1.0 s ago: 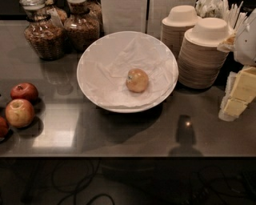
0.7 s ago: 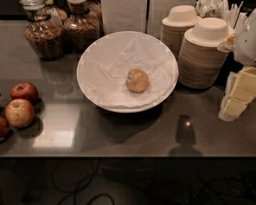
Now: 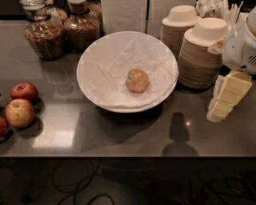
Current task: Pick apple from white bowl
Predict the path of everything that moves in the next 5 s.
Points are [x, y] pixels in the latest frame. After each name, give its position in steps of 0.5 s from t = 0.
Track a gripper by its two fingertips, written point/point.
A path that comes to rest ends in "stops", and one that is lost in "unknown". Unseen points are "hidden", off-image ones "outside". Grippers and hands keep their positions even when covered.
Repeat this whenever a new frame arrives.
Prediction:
robot gripper: [212, 119]/[209, 50] [188, 111]/[185, 46] [178, 106]/[178, 44] [161, 92]/[160, 36] [152, 89]/[151, 37] [146, 91]/[145, 43] [140, 92]/[140, 48] [139, 95]/[139, 52] [138, 97]/[138, 56] [136, 99]/[136, 61] [134, 99]/[134, 66]

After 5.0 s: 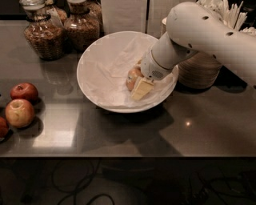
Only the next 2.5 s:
apple with sticker: [137, 80] [136, 83] [136, 83] [136, 73] [138, 56] [139, 46]
robot gripper: [134, 99]/[134, 66] [132, 96]/[132, 72] [132, 96]/[132, 72] [134, 87]/[132, 63] [136, 73]/[132, 47] [138, 64]/[133, 37]

